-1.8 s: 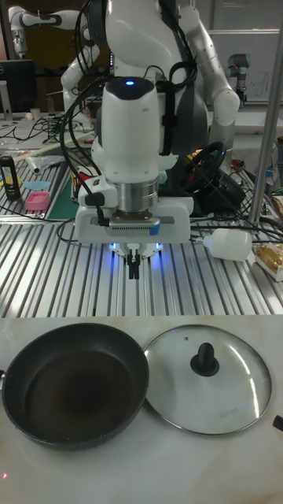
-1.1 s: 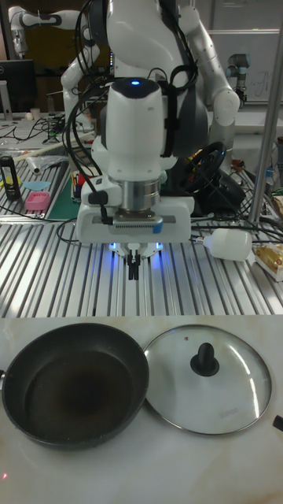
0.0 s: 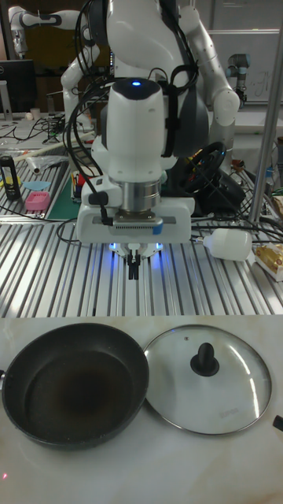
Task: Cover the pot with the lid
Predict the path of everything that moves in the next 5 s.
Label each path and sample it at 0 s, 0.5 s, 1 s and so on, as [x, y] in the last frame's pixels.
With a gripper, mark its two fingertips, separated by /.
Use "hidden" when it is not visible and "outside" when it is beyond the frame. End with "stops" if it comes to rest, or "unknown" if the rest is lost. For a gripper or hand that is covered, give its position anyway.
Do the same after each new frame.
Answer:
robot gripper: [131, 279]/[136, 279] [131, 281]/[136, 281] [131, 282]/[137, 283] [134, 285]/[139, 285] [147, 291]/[152, 292] [160, 298]/[165, 299] [165, 301]/[171, 302] [165, 301]/[171, 301] [165, 301]/[170, 301] [172, 306]/[177, 307] [183, 316]/[189, 316]

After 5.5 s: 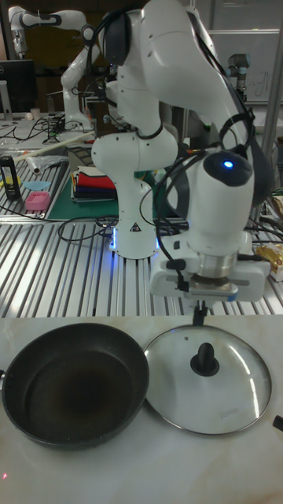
robot gripper: [195, 325]/[200, 326] [198, 334]/[203, 335] [199, 341]/[208, 342] [196, 342]/[214, 344] [194, 343]/[220, 346] [191, 344]/[226, 348] [189, 345]/[232, 350] [186, 349]/[232, 354] [184, 356]/[229, 361] [182, 361]/[227, 366] [183, 359]/[228, 365]

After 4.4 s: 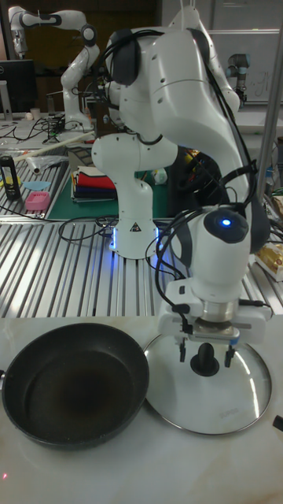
robot gripper: [182, 361]/[227, 366] [183, 360]/[228, 366] [184, 358]/[229, 365] [184, 358]/[229, 365] [184, 358]/[229, 365] [184, 359]/[228, 366] [183, 361]/[227, 368] [183, 360]/[227, 367] [183, 359]/[227, 366] [186, 359]/[224, 365] [190, 360]/[220, 365]

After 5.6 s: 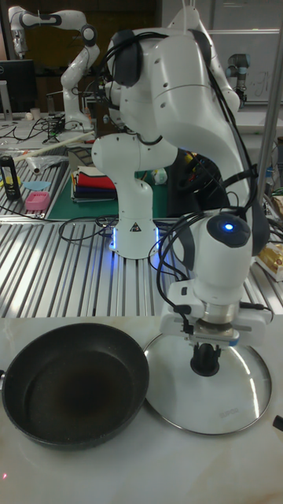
glass lid with black knob: [207, 379] [207, 379] [209, 374] [211, 367] [215, 358] [219, 348] [222, 341] [200, 348] [179, 355] [159, 361] [142, 362]
robot gripper: [195, 361]/[214, 364] [195, 361]/[214, 364] [198, 356]/[217, 359] [201, 349]/[220, 353] [205, 339]/[225, 342] [209, 328]/[229, 331] [212, 319]/[233, 322] [190, 326]/[212, 329] [168, 333]/[190, 335] [148, 338]/[170, 340] [131, 338]/[153, 339]

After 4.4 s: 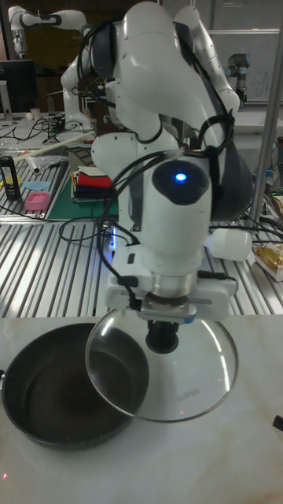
glass lid with black knob: [162, 361] [145, 362] [129, 362] [130, 363] [120, 362] [110, 362] [100, 361] [93, 362] [86, 364] [80, 365] [75, 366]
robot gripper: [151, 338]/[173, 340] [134, 338]/[156, 339] [118, 338]/[140, 338] [119, 339]/[141, 338] [108, 338]/[130, 337] [98, 337]/[120, 337] [88, 337]/[110, 336] [82, 338]/[103, 337] [75, 340]/[96, 338] [68, 341]/[89, 340] [63, 342]/[85, 341]

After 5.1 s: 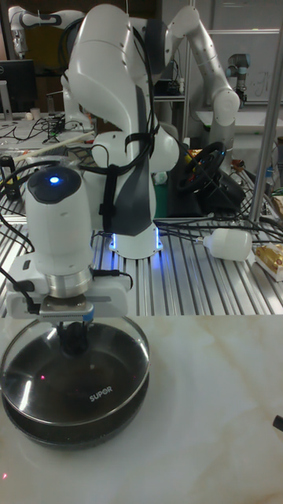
glass lid with black knob: [75, 366] [75, 367] [75, 369] [75, 372] [75, 375] [74, 378] [74, 381] stops
robot gripper: [63, 342]/[85, 341] [64, 343]/[85, 342] [64, 346]/[85, 344] [64, 349]/[85, 348] [64, 352]/[85, 351] [62, 356]/[83, 354] [62, 357]/[83, 355] stops

